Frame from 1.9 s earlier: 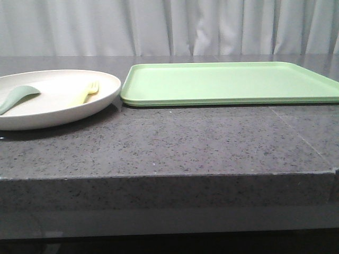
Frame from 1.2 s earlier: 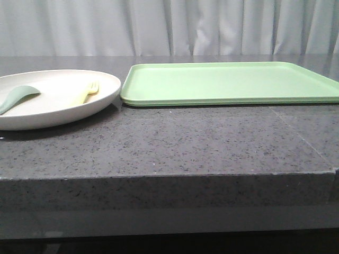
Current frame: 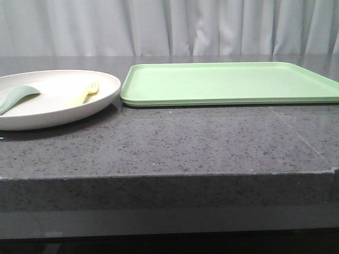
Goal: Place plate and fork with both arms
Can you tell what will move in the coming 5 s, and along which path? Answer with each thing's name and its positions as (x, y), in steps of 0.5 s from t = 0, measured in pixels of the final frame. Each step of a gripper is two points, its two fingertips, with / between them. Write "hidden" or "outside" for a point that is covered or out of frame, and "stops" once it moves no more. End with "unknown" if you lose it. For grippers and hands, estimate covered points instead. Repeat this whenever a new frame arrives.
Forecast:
cream round plate: (52, 99) (52, 99) (52, 99) (52, 99) (52, 99) (52, 99) (48, 99) (53, 98) (59, 74) (105, 67) (163, 67)
yellow plastic fork: (84, 94) (84, 94) (84, 94) (84, 94) (84, 94) (84, 94) (80, 94) (86, 94) (94, 73) (138, 67) (193, 68)
grey-green spoon: (16, 98) (16, 98) (16, 98) (16, 98) (16, 98) (16, 98) (12, 97) (18, 96) (26, 74) (74, 67) (134, 67)
robot's left gripper: outside outside outside outside outside outside outside outside outside (78, 47)/(80, 47) (163, 53)/(164, 53)

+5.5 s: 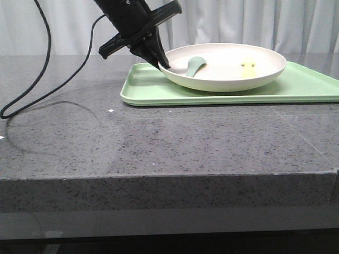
cream round plate: (222, 67) (222, 73) stops
yellow plastic fork: (248, 69) (248, 74) (247, 76) (247, 76) (247, 76) (247, 76) (247, 76) (247, 76) (247, 76) (243, 77) (243, 75)
grey-green spoon: (195, 67) (195, 73) stops
robot's left gripper: (163, 65)/(164, 64) (158, 68)/(170, 61) (153, 19)/(158, 17) (101, 14)/(101, 14) outside outside outside stops
robot's right gripper: outside outside outside outside outside outside (321, 3)/outside (244, 35)/(280, 39) (231, 71)/(263, 73) (238, 74)/(254, 75) (242, 73)/(248, 74)

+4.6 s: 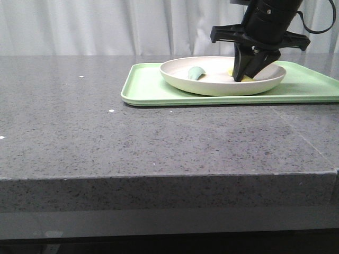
yellow plastic fork: (242, 77) (243, 74) (276, 61) (303, 55) (303, 77) (302, 82) stops
robot's right gripper: (240, 74)/(251, 74) (242, 73)/(247, 74) (257, 42)/(262, 43) (301, 59)/(307, 59) (299, 72)/(310, 72) (315, 11)/(322, 12) outside outside outside outside outside

